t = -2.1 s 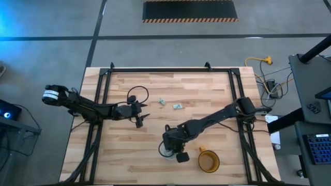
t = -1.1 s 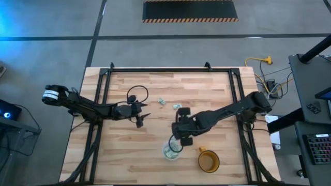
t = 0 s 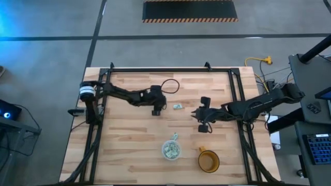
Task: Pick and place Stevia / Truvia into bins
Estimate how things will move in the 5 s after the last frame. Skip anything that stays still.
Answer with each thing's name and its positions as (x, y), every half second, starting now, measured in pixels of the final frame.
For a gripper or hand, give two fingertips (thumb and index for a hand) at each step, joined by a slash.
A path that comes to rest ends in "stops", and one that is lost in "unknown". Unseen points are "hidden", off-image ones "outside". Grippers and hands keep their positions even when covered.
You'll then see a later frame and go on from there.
robot's left gripper: (163, 96)/(163, 104) (161, 100)/(161, 104) (164, 111)/(164, 112) (169, 134)/(169, 134) (171, 146)/(170, 146) (172, 146)/(171, 148) (163, 134)/(161, 137) (150, 122)/(150, 125) (147, 118)/(147, 121) (148, 118)/(148, 121) (150, 118)/(150, 121)
robot's right gripper: (191, 115)/(192, 113) (192, 115)/(192, 113) (192, 115)/(192, 113) (192, 115)/(192, 113) (191, 114)/(192, 113) (191, 114)/(191, 113) (183, 118)/(183, 115) (176, 110)/(176, 106) (177, 110)/(177, 105) (177, 109)/(177, 109) (175, 126)/(175, 126)

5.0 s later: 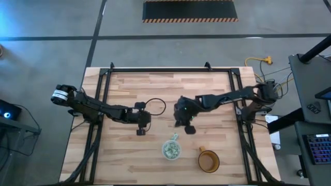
green sweetener packet: (174, 137) (174, 137) (174, 137) (174, 137) (174, 137) (174, 137) (174, 137) (174, 137) (175, 135) (176, 129) (173, 135)
robot's left gripper: (150, 118)/(150, 121) (154, 117)/(154, 120) (154, 117)/(155, 120) (162, 119)/(162, 122) (170, 122)/(170, 125) (174, 128)/(173, 131) (177, 134)/(176, 136) (176, 135)/(174, 137) (176, 134)/(176, 135) (178, 125)/(178, 125) (174, 135)/(174, 135)
robot's right gripper: (175, 126)/(175, 126) (176, 147)/(176, 147) (175, 149)/(174, 147) (181, 146)/(179, 143) (194, 125)/(194, 122) (206, 120)/(206, 118) (209, 118)/(209, 116) (208, 118)/(208, 116) stops

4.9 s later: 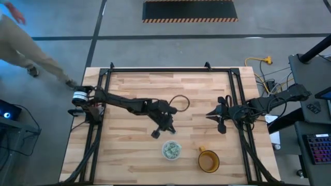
green sweetener packet: (173, 133) (173, 144) (171, 148) (169, 148) (170, 148) hidden hidden hidden hidden hidden hidden
hand on the left: outside (46, 89)/(47, 96) (48, 103)/(48, 110) (41, 111)/(41, 117) (28, 114)/(27, 120) (22, 115)/(19, 121) (21, 106)/(19, 111) (22, 95)/(23, 100) outside outside outside
hand on the right: (19, 23)/(25, 24) outside outside outside outside outside outside (36, 40)/(42, 37) outside outside outside
robot's left gripper: (175, 131)/(175, 131) (175, 145)/(175, 145) (172, 149)/(172, 149) (166, 149)/(166, 149) (169, 151)/(169, 151) (172, 150)/(172, 150) (172, 149)/(172, 149) (172, 150)/(172, 150) (165, 145)/(165, 145) (166, 136)/(166, 136) (167, 130)/(165, 136)

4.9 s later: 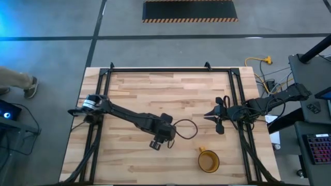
robot's left gripper: (167, 132)/(165, 136) (160, 119)/(158, 126) (143, 93)/(144, 100) (132, 101)/(133, 107) (127, 101)/(127, 107) (128, 100)/(129, 106) (129, 103)/(130, 109) (130, 103)/(131, 109) (131, 104)/(132, 109) stops
robot's right gripper: (204, 118)/(204, 116) (202, 117)/(202, 115) (204, 104)/(205, 102) (203, 116)/(203, 114) (207, 112)/(207, 110) (212, 108)/(212, 106) (209, 109)/(209, 107) stops

